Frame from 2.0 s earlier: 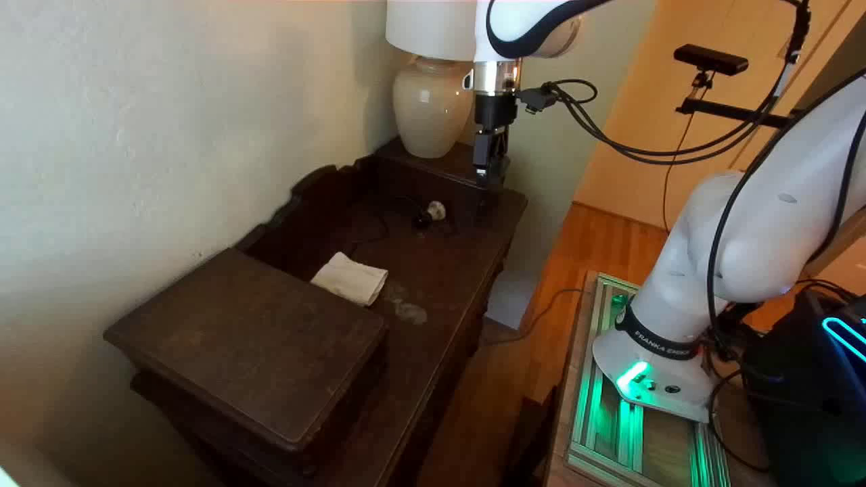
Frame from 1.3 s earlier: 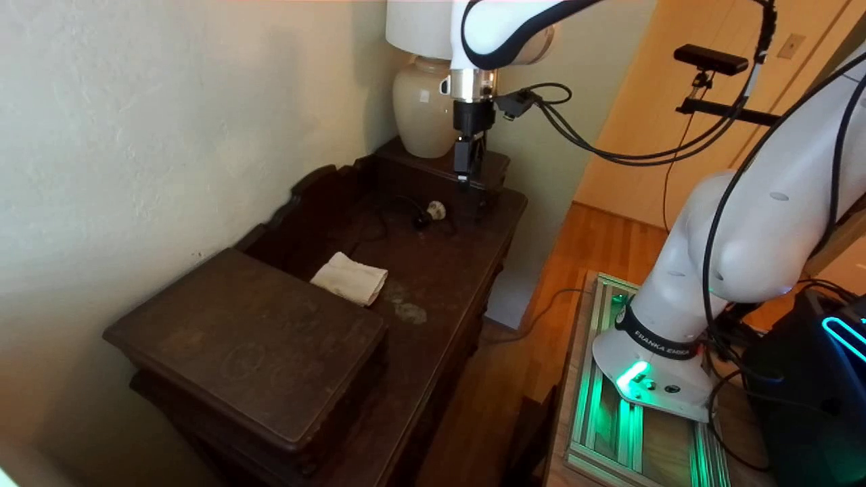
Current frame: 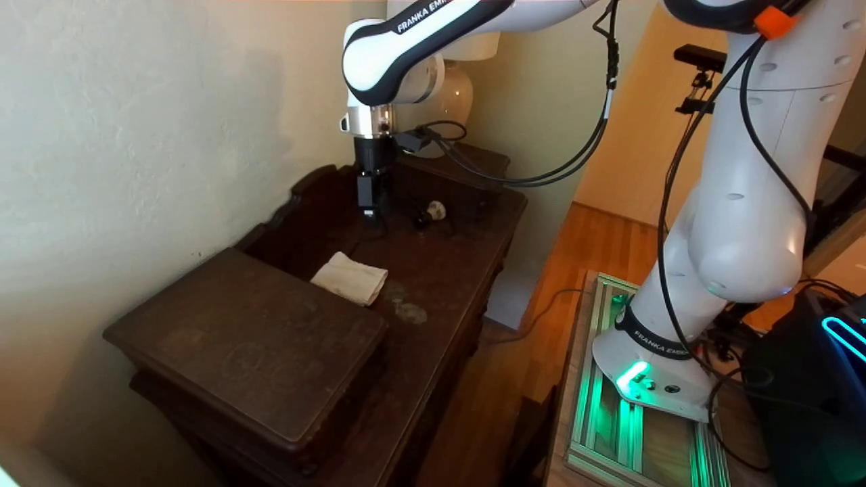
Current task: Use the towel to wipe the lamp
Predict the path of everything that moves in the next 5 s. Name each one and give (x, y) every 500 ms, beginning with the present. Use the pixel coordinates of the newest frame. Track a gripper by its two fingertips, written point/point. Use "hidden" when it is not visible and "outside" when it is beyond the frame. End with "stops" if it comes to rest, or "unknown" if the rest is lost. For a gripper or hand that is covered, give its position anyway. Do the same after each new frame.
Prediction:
white towel: (349, 279) (349, 279) (349, 279) (349, 279) (349, 280) (348, 282) (341, 266) (356, 231) (404, 187) (437, 168) (443, 163)
gripper: (386, 213)/(374, 226) (382, 237)/(367, 252) (364, 249)/(348, 268) (351, 256)/(337, 274) (345, 272)/(338, 281) (342, 275)/(340, 277) (333, 250)/(331, 252) (351, 212)/(349, 214) (402, 168)/(399, 170) (437, 150)/(433, 152) (439, 149)/(435, 151)

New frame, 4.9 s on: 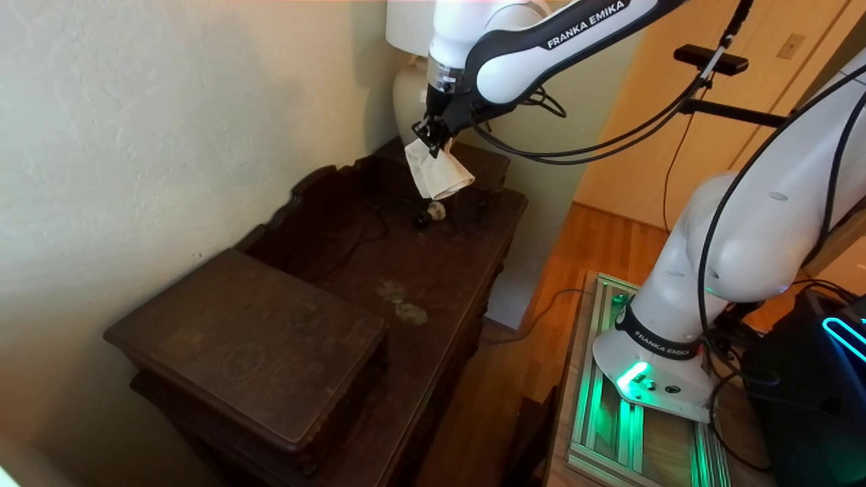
white towel: (438, 169) (457, 145) (476, 119) (475, 116) (463, 116) (453, 117) (452, 125) (456, 137) (463, 145) stops
gripper: (437, 151)/(434, 153) (457, 127)/(454, 128) (477, 99)/(474, 101) (477, 99)/(474, 100) (465, 99)/(462, 100) (454, 102)/(451, 104) (451, 110)/(449, 111) (455, 122)/(453, 124) (463, 131)/(461, 132) (469, 135)/(466, 136) (469, 127)/(466, 129)

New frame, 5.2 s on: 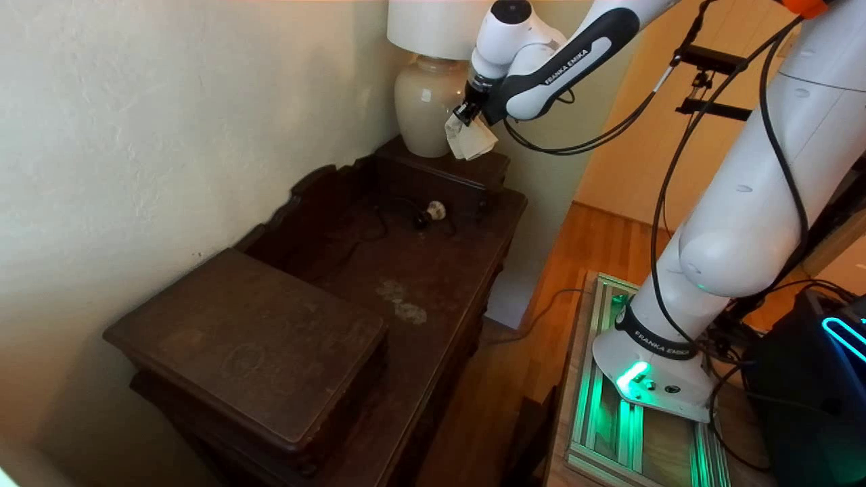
white towel: (470, 137) (466, 109) (471, 103) (470, 104) (469, 105) (469, 105) (484, 95) (484, 95) (484, 95) (483, 91) (478, 91)
gripper: (468, 120)/(466, 121) (465, 90)/(462, 92) (472, 85)/(469, 87) (473, 89)/(470, 91) (467, 87)/(464, 89) (473, 91)/(471, 92) (489, 79)/(487, 80) (488, 81)/(486, 82) (487, 81)/(485, 83) (489, 74)/(487, 75) (482, 74)/(480, 76)

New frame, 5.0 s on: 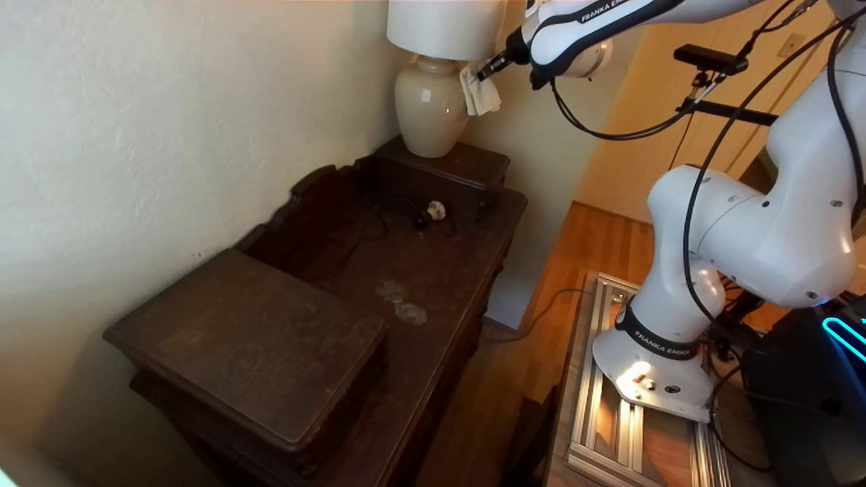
white towel: (478, 91) (476, 93) (478, 110) (473, 134) (468, 145) (471, 134) (478, 115) (487, 95) (490, 83) (485, 86) (482, 89)
gripper: (482, 74)/(480, 76) (479, 81)/(477, 82) (483, 99)/(481, 100) (479, 126)/(477, 127) (474, 136)/(473, 137) (475, 125)/(473, 126) (483, 97)/(482, 98) (494, 72)/(493, 73) (495, 66)/(494, 66) (488, 71)/(486, 72) (480, 76)/(479, 77)

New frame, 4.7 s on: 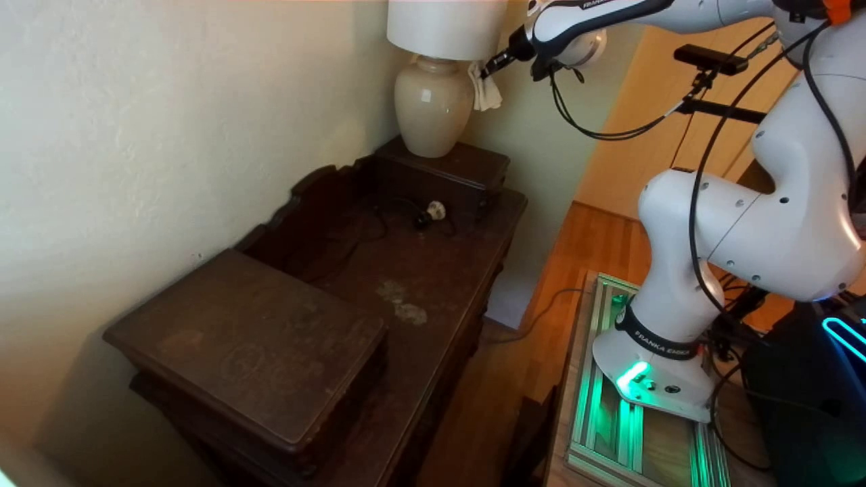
white towel: (483, 87) (482, 91) (480, 105) (478, 122) (476, 130) (474, 132) (477, 124) (479, 116) (480, 117) (479, 133) (466, 150)
gripper: (484, 74)/(482, 75) (481, 79)/(479, 80) (481, 92)/(480, 93) (479, 110)/(477, 111) (475, 124)/(474, 125) (475, 119)/(473, 120) (480, 98)/(478, 98) (480, 95)/(479, 95) (481, 101)/(480, 103) (486, 120)/(484, 121) (469, 133)/(468, 135)

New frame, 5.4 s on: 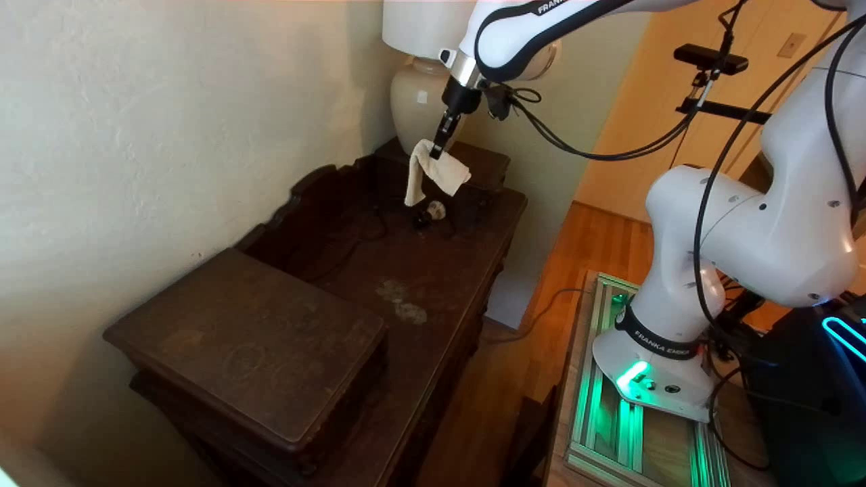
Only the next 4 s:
white towel: (436, 169) (424, 186) (411, 199) (406, 227) (397, 254) (378, 266) (367, 268) stops
gripper: (435, 155)/(434, 156) (420, 171)/(419, 173) (414, 177)/(414, 179) (391, 207)/(392, 209) (398, 239)/(398, 241) (363, 240)/(364, 249) (334, 205)/(334, 220) (342, 206)/(334, 225) (363, 188)/(347, 214)

